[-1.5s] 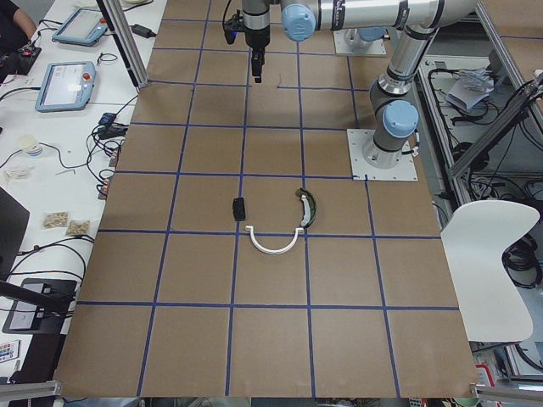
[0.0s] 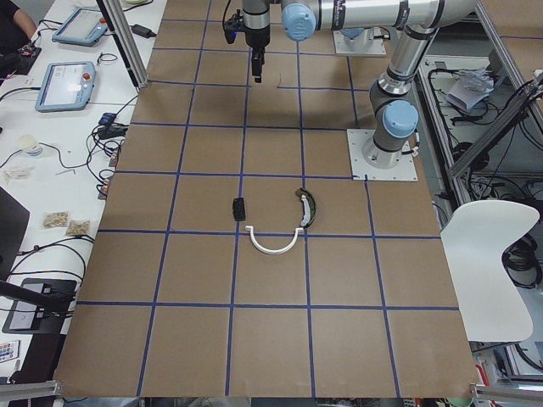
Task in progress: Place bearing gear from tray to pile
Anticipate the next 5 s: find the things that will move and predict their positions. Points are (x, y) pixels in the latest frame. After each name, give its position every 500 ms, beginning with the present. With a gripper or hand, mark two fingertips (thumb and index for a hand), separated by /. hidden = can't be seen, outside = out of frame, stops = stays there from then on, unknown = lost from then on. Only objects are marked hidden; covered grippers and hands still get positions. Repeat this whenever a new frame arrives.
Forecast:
robot's right gripper: outside outside outside outside outside outside outside outside outside (227, 18)/(227, 15) (247, 74)/(247, 71)

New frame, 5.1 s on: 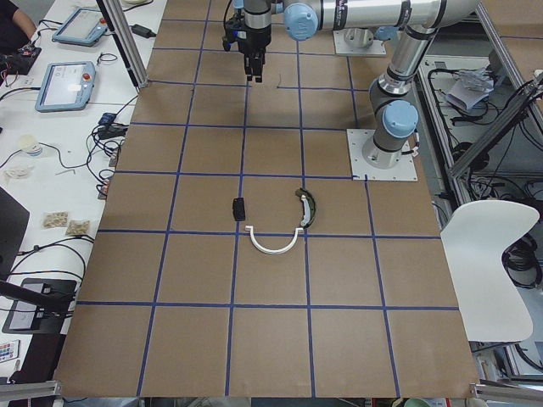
small black bearing gear: hidden hidden (259, 98) (259, 98) (259, 98) (259, 98) (259, 98) (258, 99) (258, 99) (254, 120) (249, 148)
white chair: (487, 270) (487, 270) (488, 270) (491, 276) (496, 289) (501, 303) (505, 283) (495, 249) (483, 214) (481, 204) (482, 202)
hand on the left: outside outside (504, 217)/(494, 198) (505, 220)/(499, 205) outside outside outside outside (531, 154)/(529, 144) (532, 153)/(530, 142) (534, 151)/(531, 139)
hand on the right: outside outside outside outside outside outside outside outside (493, 287)/(498, 298) (487, 287)/(492, 298) (479, 287)/(484, 298)
robot's left gripper: (259, 83)/(262, 66) (259, 83)/(261, 66) (253, 86)/(256, 69) (245, 85)/(249, 69) (246, 92)/(252, 77) (251, 99)/(258, 85) (254, 103)/(261, 90) (256, 105)/(262, 94) (257, 102)/(259, 98) (249, 98)/(251, 94) (230, 113)/(231, 110)
robot's right gripper: (251, 81)/(251, 78) (258, 93)/(258, 88) (241, 53)/(241, 41) (246, 0)/outside outside outside outside outside outside outside outside

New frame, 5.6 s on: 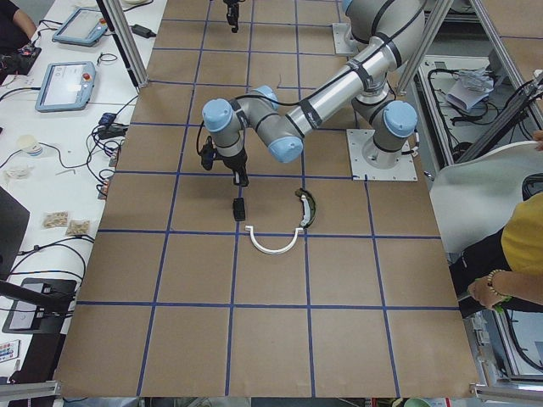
small black bearing gear: (243, 184) (251, 195) (260, 207) (268, 218) stops
small black bearing gear: (234, 31) (242, 51) (250, 71) (258, 91) (258, 92) hidden hidden hidden (258, 92) stops
white chair: (484, 200) (481, 194) (479, 188) (476, 182) (467, 161) (462, 150) (456, 137) (449, 122) (444, 111) stops
reacher stick with green handle: (475, 294) (474, 293) (473, 291) (472, 290) (471, 273) (474, 260) (476, 259) (478, 260) (479, 258) (479, 251) (476, 245)
hand on the left: (536, 149)/(533, 136) (534, 144)/(530, 132) (531, 140)/(527, 128) (529, 135)/(524, 124) (504, 114)/(498, 104) (487, 102)/(482, 91) (470, 87)/(468, 77) (453, 71)/(453, 63) (438, 61)/(441, 53) (433, 62)/(436, 53) (432, 60)/(435, 52)
hand on the right: (469, 287)/(474, 298) (468, 285)/(473, 296) (467, 283)/(472, 294) (466, 281)/(471, 292) (485, 255)/(487, 265) (497, 238)/(497, 249) (503, 232)/(503, 243) (508, 228)/(508, 239) (513, 224)/(513, 235) (517, 220)/(516, 231) (510, 216)/(510, 227)
robot's left gripper: (244, 182)/(244, 177) (265, 210)/(265, 204) (268, 219)/(268, 213) (269, 220)/(268, 211) (259, 216)/(259, 194) (228, 153)/(233, 135) (235, 107)/(239, 92) (245, 94)/(250, 81) (254, 98)/(259, 84) (256, 100)/(260, 87) (257, 98)/(259, 92)
robot's right gripper: (235, 29)/(236, 27) (250, 76)/(252, 74) (260, 90)/(261, 87) (245, 68)/(252, 60) (242, 9)/(246, 0) outside outside outside outside outside outside

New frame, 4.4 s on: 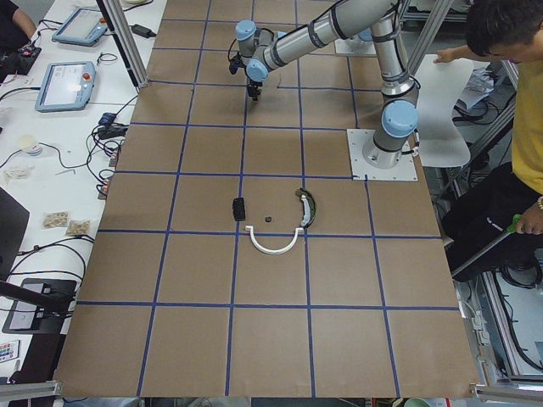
small black bearing gear: (258, 92) (257, 92) (252, 99) (236, 118) (234, 142) (249, 171) (265, 201) (271, 213) stops
reacher stick with green handle: (479, 253) (477, 247) (474, 242) (469, 241) (463, 231) (453, 211) (444, 191) (450, 196) (460, 215) (461, 241) (467, 241)
hand on the left: (434, 62)/(436, 53) (432, 60)/(435, 52) (434, 66)/(436, 58) (441, 84)/(440, 75) (447, 102)/(444, 95) (452, 119)/(446, 118) (457, 136)/(447, 141) (462, 141)/(453, 148) (465, 146)/(457, 153) (462, 166)/(455, 175) (459, 165)/(453, 175)
hand on the right: (518, 220)/(518, 231) (511, 217)/(511, 228) (504, 215)/(504, 226) (497, 216)/(496, 227) (492, 207)/(492, 218) (490, 186)/(490, 196) (488, 165)/(489, 175) (498, 152)/(500, 160) (501, 153)/(504, 161) (475, 178)/(475, 187) (463, 175)/(463, 185)
robot's left gripper: (256, 100)/(261, 87) (257, 98)/(259, 91) (254, 95)/(256, 91) (235, 104)/(236, 100) (234, 157)/(235, 152) (258, 202)/(259, 196) (269, 210)/(269, 205) (272, 213)/(273, 207) (272, 215)/(272, 209) (270, 217)/(270, 204) (254, 198)/(256, 177)

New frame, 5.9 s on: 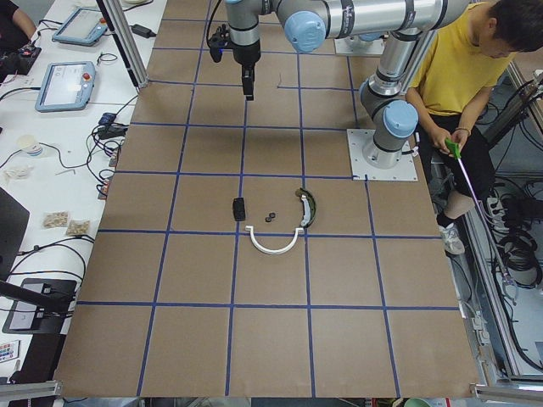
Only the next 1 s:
reacher stick with green handle: (482, 216) (476, 216) (471, 216)
robot's left gripper: (251, 100)/(252, 79) (253, 83)/(255, 65) (257, 77)/(258, 60)

